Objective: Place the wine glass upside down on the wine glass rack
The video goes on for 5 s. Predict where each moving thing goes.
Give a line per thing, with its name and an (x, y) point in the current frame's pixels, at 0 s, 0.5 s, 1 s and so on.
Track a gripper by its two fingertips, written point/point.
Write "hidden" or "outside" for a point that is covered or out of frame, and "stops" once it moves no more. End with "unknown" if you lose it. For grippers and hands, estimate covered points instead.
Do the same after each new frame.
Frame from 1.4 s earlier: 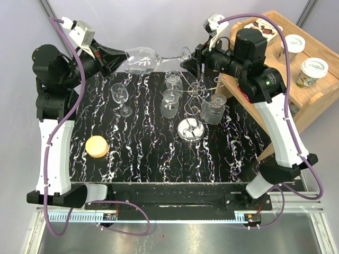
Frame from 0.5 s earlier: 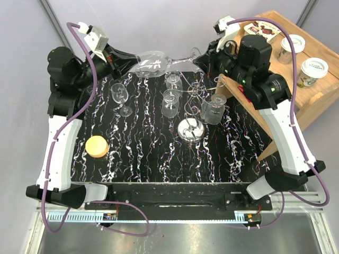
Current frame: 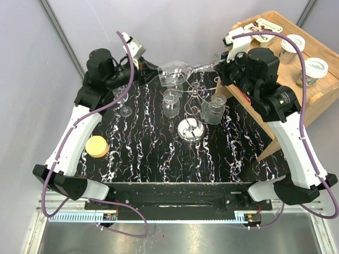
clear wine glass: (185, 71) (188, 71) (191, 71) (193, 71) (193, 70) (194, 69) (194, 69) (196, 70) (196, 69) (193, 67) (177, 61)
robot's left gripper: (162, 70)/(163, 71) (167, 78)/(172, 84) (162, 77)/(171, 93) (159, 61)/(169, 82) (179, 56)/(190, 80) (178, 57)/(189, 81) (179, 61)/(188, 84) (181, 64)/(188, 84) (180, 63)/(186, 83) (180, 58)/(189, 78) (163, 59)/(177, 77)
robot's right gripper: (217, 66)/(217, 66) (222, 68)/(222, 68) (223, 67)/(223, 67) (224, 58)/(224, 58) (221, 57)/(221, 57) (222, 58)/(222, 58) (222, 58)/(222, 58) (223, 59)/(223, 59) (220, 61)/(223, 59) (218, 60)/(230, 53) (230, 50)/(246, 43)

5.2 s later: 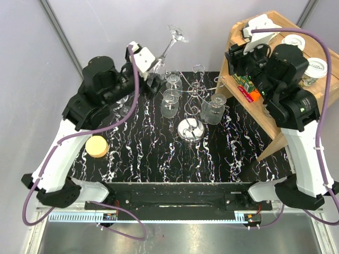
clear wine glass: (164, 57) (174, 95) (182, 126) (187, 129) (188, 129) (186, 131) (185, 131) (184, 130) (182, 128) (184, 126) (188, 124)
ribbed glass goblet: (174, 84) (174, 84) (174, 84) (174, 84) (174, 84) (174, 84) (174, 84) (174, 84) (176, 83) (180, 82) (181, 81)
robot's left gripper: (153, 63)/(167, 80) (174, 115)/(177, 133) (180, 129)/(180, 146) (188, 132)/(188, 149) (188, 132)/(189, 148) (184, 132)/(186, 149) (183, 133)/(185, 150) (182, 132)/(184, 149) (178, 130)/(182, 146) (180, 127)/(184, 143) (184, 125)/(189, 140)
robot's right gripper: (227, 52)/(242, 45) (221, 58)/(234, 51) (225, 58)/(238, 52) (222, 61)/(235, 55) (207, 80)/(219, 70) (195, 88)/(206, 73) (194, 88)/(198, 80) (195, 86)/(196, 85) (195, 87)/(196, 86) stops

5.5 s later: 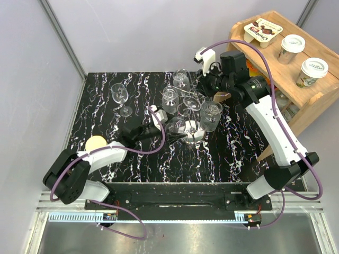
clear wine glass: (182, 117) (178, 117) (179, 120) (180, 122) (182, 122) (184, 122) (186, 121) (185, 121) (179, 118) (173, 115) (169, 112)
ribbed glass goblet: (182, 82) (182, 82) (182, 82) (182, 82) (182, 82) (183, 82) (183, 82) (182, 82) (185, 80) (189, 78) (191, 77)
ribbed glass goblet: (170, 99) (170, 99) (170, 99) (170, 99) (171, 99) (171, 99) (171, 99) (171, 99) (170, 95) (170, 90) (170, 86)
wide patterned glass goblet: (210, 116) (210, 116) (210, 117) (210, 117) (210, 117) (211, 117) (211, 117) (210, 117) (204, 117) (197, 118) (192, 118)
robot's left gripper: (181, 120)/(186, 134) (180, 116)/(185, 132) (182, 122)/(186, 138) (182, 121)/(187, 137) (180, 121)/(186, 138) (177, 121)/(183, 139) (164, 118)/(169, 139) (145, 117)/(152, 137) (136, 112)/(145, 130) (128, 101)/(141, 118) (117, 88)/(134, 102)

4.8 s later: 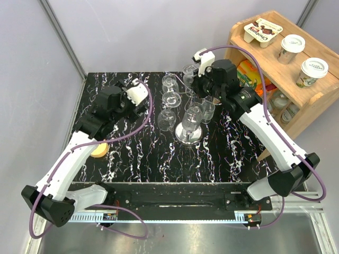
second clear wine glass: hidden (121, 99) (121, 99) (121, 99) (121, 99) (121, 99) (121, 99) (122, 99) (122, 98) (122, 87) (137, 71)
robot's left gripper: (123, 94)/(138, 109) (113, 83)/(132, 96) (114, 82)/(132, 95) (111, 78)/(130, 91) (99, 68)/(117, 81) (111, 82)/(121, 96) (115, 85)/(122, 99) (121, 94)/(124, 102) (124, 99)/(124, 100) (121, 93)/(121, 93) (116, 60)/(116, 61)
robot's right gripper: (192, 85)/(192, 85) (192, 85)/(192, 85) (187, 92)/(195, 90) (196, 89)/(208, 83) (228, 85)/(242, 78) (224, 92)/(236, 86) (221, 93)/(233, 87) (221, 93)/(232, 87) (221, 93)/(232, 87) (216, 90)/(227, 82) (190, 79)/(201, 67)

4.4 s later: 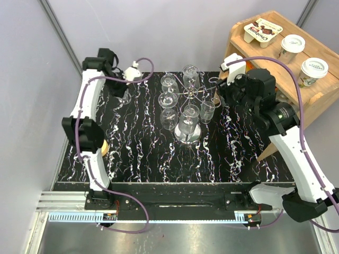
second clear wine glass: (120, 89) (135, 73) (150, 58) (159, 53) (163, 54) (165, 57) (167, 62) (173, 65) (182, 68) (196, 68) (217, 66)
robot's left gripper: (123, 96)/(123, 97) (115, 62)/(115, 63) (135, 58)/(135, 59) (151, 65)/(151, 65) (154, 64)/(154, 65) (156, 68)/(156, 69) (158, 74)/(158, 74) (160, 75)/(160, 75) (165, 82)/(166, 87) (172, 80)/(174, 95) (170, 79)/(174, 97)
robot's right gripper: (218, 90)/(229, 84) (193, 79)/(205, 68) (172, 68)/(179, 61) (169, 62)/(174, 58) (183, 63)/(192, 52) (193, 64)/(204, 52) (192, 66)/(202, 57) (194, 63)/(194, 63) (207, 67)/(207, 67) (224, 66)/(224, 66) (256, 62)/(256, 61)

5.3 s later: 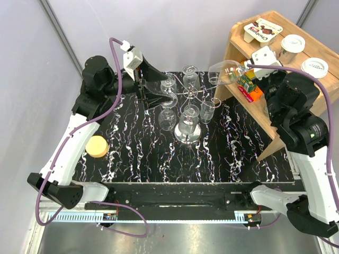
second clear wine glass: (236, 71) (242, 83) (240, 93) (223, 99) (209, 105) (201, 111) (196, 117) (195, 119) (195, 119) (199, 117) (205, 114)
robot's left gripper: (168, 78)/(173, 97) (166, 80)/(172, 99) (165, 80)/(171, 99) (164, 78)/(171, 98) (163, 78)/(169, 98) (160, 77)/(168, 97) (158, 76)/(166, 94) (154, 74)/(163, 92) stops
robot's right gripper: (276, 67)/(276, 67) (287, 81)/(287, 81) (274, 83)/(274, 83) (248, 85)/(248, 85) (228, 85)/(228, 84) (223, 87)/(223, 87) (222, 91)/(222, 91) (223, 92)/(223, 92) (224, 94)/(224, 94) (226, 95)/(226, 95) (227, 96)/(228, 96)

